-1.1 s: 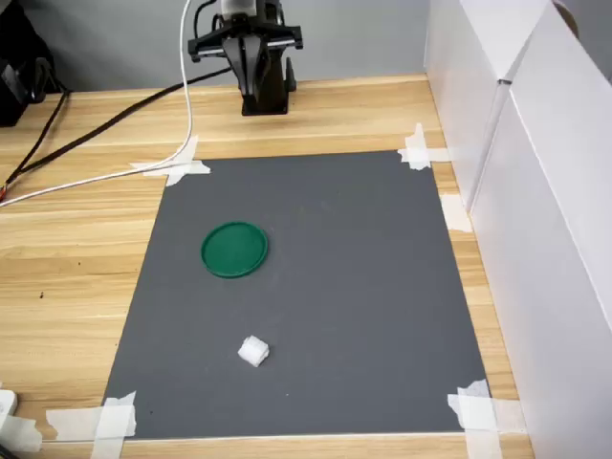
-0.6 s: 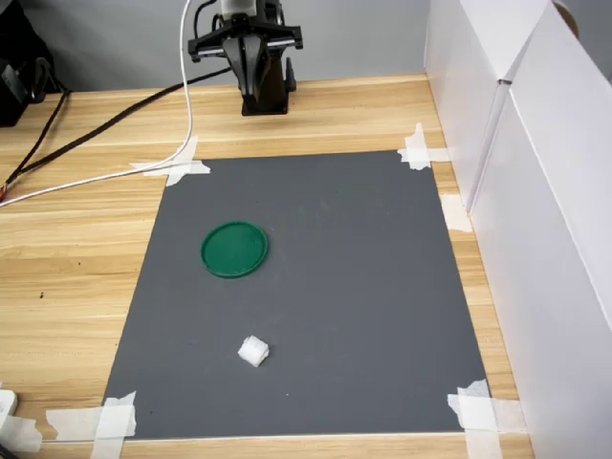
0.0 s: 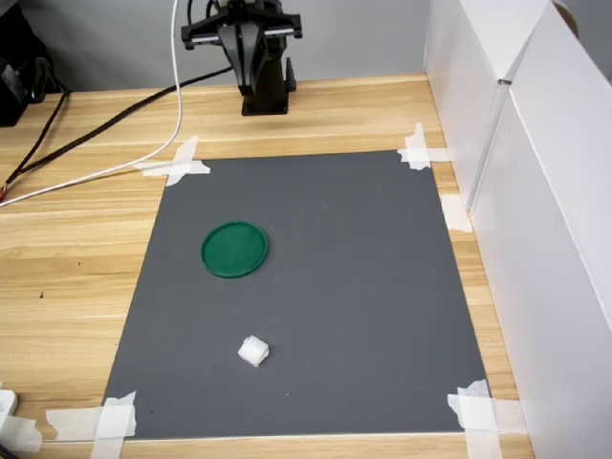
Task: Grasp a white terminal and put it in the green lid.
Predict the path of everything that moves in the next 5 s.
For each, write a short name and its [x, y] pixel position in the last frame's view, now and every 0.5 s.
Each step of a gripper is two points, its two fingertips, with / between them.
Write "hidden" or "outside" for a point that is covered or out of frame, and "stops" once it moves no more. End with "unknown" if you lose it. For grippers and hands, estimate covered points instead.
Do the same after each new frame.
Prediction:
gripper: [250, 95]/[250, 95] [245, 111]/[245, 111] [242, 154]/[242, 154] [234, 198]/[234, 198] [225, 233]/[225, 233] [245, 248]/[213, 264] [252, 256]/[186, 286] [274, 264]/[216, 302] [274, 286]/[230, 331] [272, 306]/[232, 353] [280, 313]/[242, 360]

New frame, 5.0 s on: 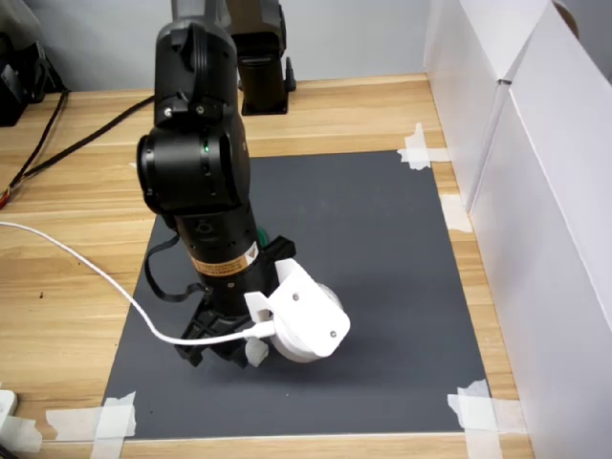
white terminal: [253, 351] [253, 351] [254, 351] [255, 350] [252, 293] [248, 223] [247, 215] [239, 224] [230, 234] [228, 238] [226, 241]
gripper: [280, 313]/[242, 360] [277, 326]/[239, 373] [279, 329]/[241, 374] [271, 338]/[251, 362] [266, 301]/[245, 321] [259, 214]/[239, 231] [256, 211]/[241, 225] [235, 222]/[219, 235] [242, 230]/[227, 245] [248, 231]/[211, 263] [239, 186]/[186, 195]

